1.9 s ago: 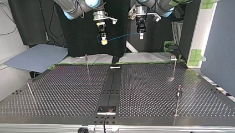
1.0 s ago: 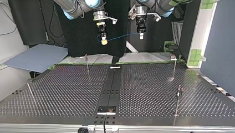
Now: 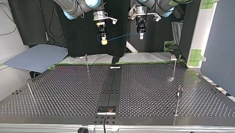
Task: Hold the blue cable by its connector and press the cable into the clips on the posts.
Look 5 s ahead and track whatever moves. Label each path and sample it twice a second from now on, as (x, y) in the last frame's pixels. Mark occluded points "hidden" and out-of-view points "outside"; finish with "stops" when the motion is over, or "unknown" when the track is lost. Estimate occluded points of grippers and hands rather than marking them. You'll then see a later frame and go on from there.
blue cable: (135, 34) (135, 34) (135, 34) (135, 34) (135, 33) (136, 33) (136, 32) (138, 31) (139, 32) (141, 35) (142, 37)
robot's left gripper: (141, 38) (141, 38) (141, 38) (141, 38) (141, 38) (142, 36) (142, 36) (142, 36) (143, 33) (146, 36) (150, 38)
robot's right gripper: (105, 42) (105, 42) (105, 42) (105, 42) (105, 42) (105, 42) (107, 41) (113, 35) (113, 36) (118, 46) (120, 53)

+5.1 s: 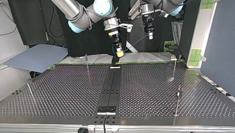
blue cable: (142, 38) (146, 40) (149, 44) (154, 50) (159, 58) (165, 66) (170, 73) (172, 77) (171, 80) (171, 82) (170, 83)
robot's left gripper: (151, 38) (154, 43) (160, 48) (166, 56) (173, 62) (182, 74) (196, 83) (197, 87) (197, 89) (199, 92) (195, 92)
robot's right gripper: (121, 53) (122, 52) (121, 54) (125, 60) (127, 70) (128, 74) (131, 77) (131, 82) (128, 84) (127, 85) (125, 86)

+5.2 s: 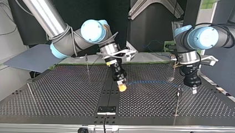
blue cable: (170, 84) (169, 85) (168, 89) (168, 91) (168, 91) (167, 91) (167, 91) (167, 93) stops
robot's left gripper: (195, 92) (194, 96) (194, 100) (196, 103) (193, 104) (194, 104) (194, 100) (187, 91) (186, 85) (187, 80) (188, 82)
robot's right gripper: (125, 86) (121, 87) (117, 89) (115, 92) (115, 97) (116, 96) stops

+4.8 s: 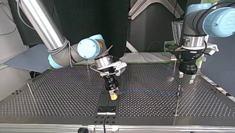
robot's left gripper: (186, 79) (187, 82) (185, 82) (184, 83) (184, 82) (176, 84) (166, 88) (162, 91) (161, 96) (161, 100) (158, 97)

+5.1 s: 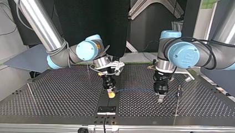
blue cable: (166, 94) (166, 94) (165, 95) (165, 92) (164, 87) (164, 83) (163, 81) (162, 80) (161, 79) (160, 79) (158, 80)
robot's left gripper: (159, 97) (159, 98) (157, 99) (155, 96) (150, 87) (138, 74) (135, 65) (132, 59) (128, 56) (126, 52) (121, 50)
robot's right gripper: (114, 93) (114, 93) (114, 93) (113, 92) (111, 83) (110, 75) (108, 69) (108, 59) (104, 52) (101, 46) (98, 47)

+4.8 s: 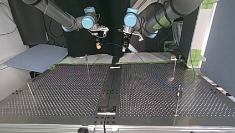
blue cable: (159, 79) (157, 80) (155, 75) (153, 70) (152, 63) (150, 56) (148, 56) (146, 57) (145, 60) (145, 61) (145, 61)
robot's left gripper: (123, 51) (118, 48) (111, 44) (105, 41) (103, 42) (98, 45) (96, 49) (92, 57) stops
robot's right gripper: (100, 46) (97, 46) (90, 47) (87, 49) (82, 48) (78, 51) (75, 52) (71, 54) (68, 54) stops

